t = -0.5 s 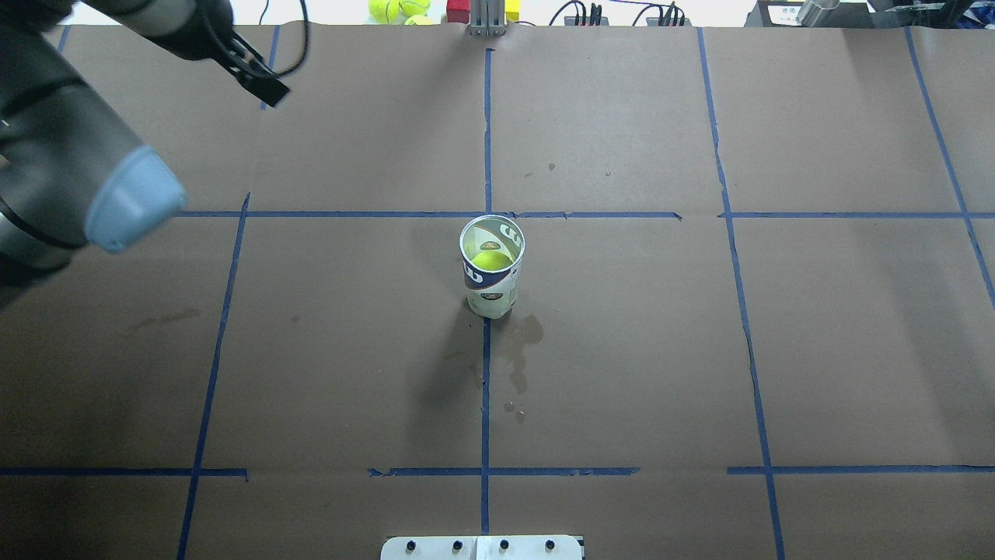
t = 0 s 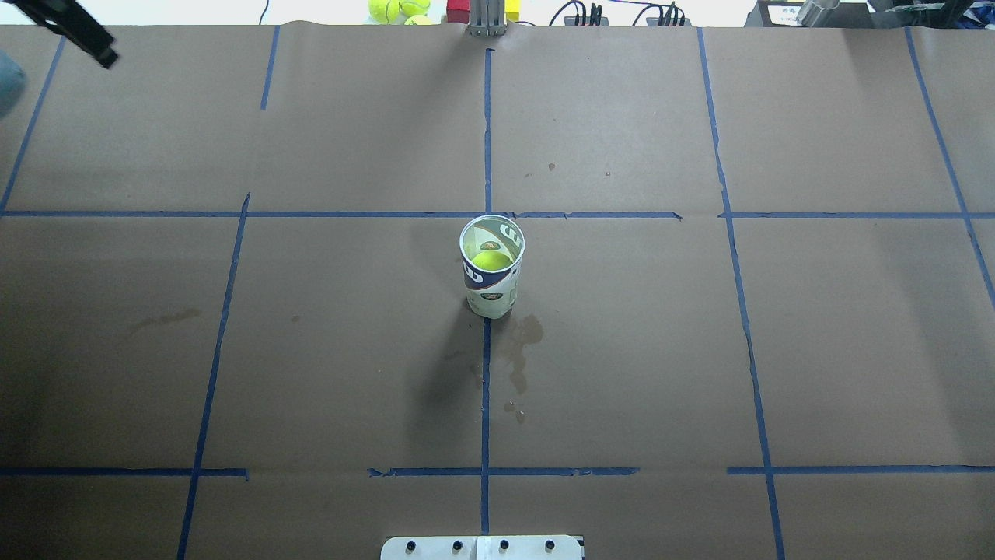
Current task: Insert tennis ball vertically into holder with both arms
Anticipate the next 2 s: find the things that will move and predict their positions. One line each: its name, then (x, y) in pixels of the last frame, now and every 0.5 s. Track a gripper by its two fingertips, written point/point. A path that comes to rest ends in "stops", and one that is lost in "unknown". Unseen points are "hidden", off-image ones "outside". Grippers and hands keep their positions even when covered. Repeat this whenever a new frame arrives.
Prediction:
robot's left gripper: (42, 25)/(104, 62) outside outside outside outside

